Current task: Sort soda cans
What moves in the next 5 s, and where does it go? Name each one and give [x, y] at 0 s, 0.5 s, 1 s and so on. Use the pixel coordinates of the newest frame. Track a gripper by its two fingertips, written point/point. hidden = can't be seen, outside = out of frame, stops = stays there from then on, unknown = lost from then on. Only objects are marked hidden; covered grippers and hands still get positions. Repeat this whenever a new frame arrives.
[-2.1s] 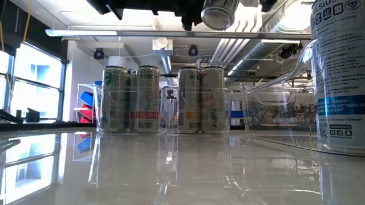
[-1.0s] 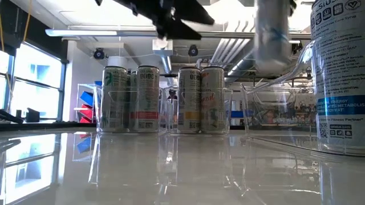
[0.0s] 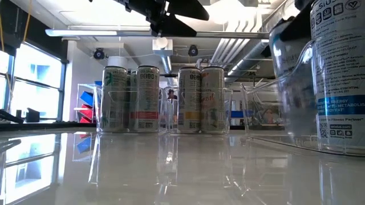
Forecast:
white and blue Celsius can: [297, 81] [299, 82] [311, 81] [311, 82] [311, 82] [311, 82] [311, 82] [312, 82] [318, 83] [325, 84] [303, 94]
white and blue Celsius can: [344, 72] [344, 72] [343, 72] [343, 72] [343, 72] [343, 72] [343, 72] [337, 72] [315, 74] [289, 77] [271, 92]
clear plastic bin: [317, 109] [317, 109] [317, 109] [317, 109] [317, 109] [317, 109] [317, 109] [315, 109] [310, 107] [305, 104] [290, 108]
robot's left gripper: [197, 34]/[210, 18] [198, 32]/[211, 15] [197, 14]/outside [149, 22]/[157, 4] [143, 18]/outside [144, 14]/outside [143, 12]/outside [142, 11]/outside [142, 13]/outside stops
robot's right gripper: [279, 41]/[265, 54] [282, 43]/[265, 58] outside/[262, 16] outside/[294, 2] outside outside outside outside [364, 85]/[364, 85] [323, 77]/[323, 77] [298, 93]/[298, 93]

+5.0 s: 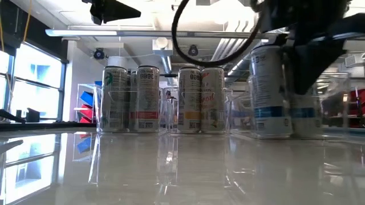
white and blue Celsius can: [303, 94] [283, 96] [278, 98] [277, 99] [274, 100] stops
white and blue Celsius can: [271, 92] [256, 95] [251, 97] [250, 99] stops
clear plastic bin: [290, 108] [274, 106] [269, 108] [268, 109] stops
robot's left gripper: [142, 13]/outside [142, 13]/outside [142, 14]/outside [142, 14]/outside [142, 14]/outside [142, 14]/outside [142, 14]/outside [142, 14]/outside [142, 14]/outside [142, 14]/outside [126, 22]/outside
robot's right gripper: [298, 93]/[298, 93] [276, 95]/[276, 95] [270, 97]/[270, 97] [271, 98]/[271, 98] [275, 96]/[269, 93] [280, 70]/[274, 70] [288, 91]/[288, 91] [276, 101]/[276, 101] [272, 99]/[272, 99] [266, 97]/[266, 97] [297, 51]/[297, 51]

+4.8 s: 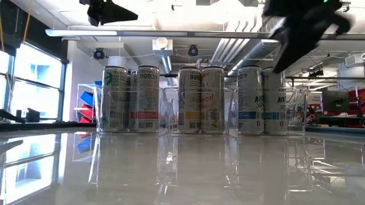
robot's left gripper: [139, 16]/outside [102, 31]/[102, 7] [91, 39]/[86, 18] [98, 47]/[86, 26] [98, 58]/[87, 39] stops
robot's right gripper: [272, 76]/[272, 76] [315, 13]/[315, 13] [308, 15]/[308, 15] [306, 17]/[306, 17] [301, 45]/[301, 45] [301, 45]/[301, 45] [300, 45]/[300, 45] [292, 48]/[292, 48] stops

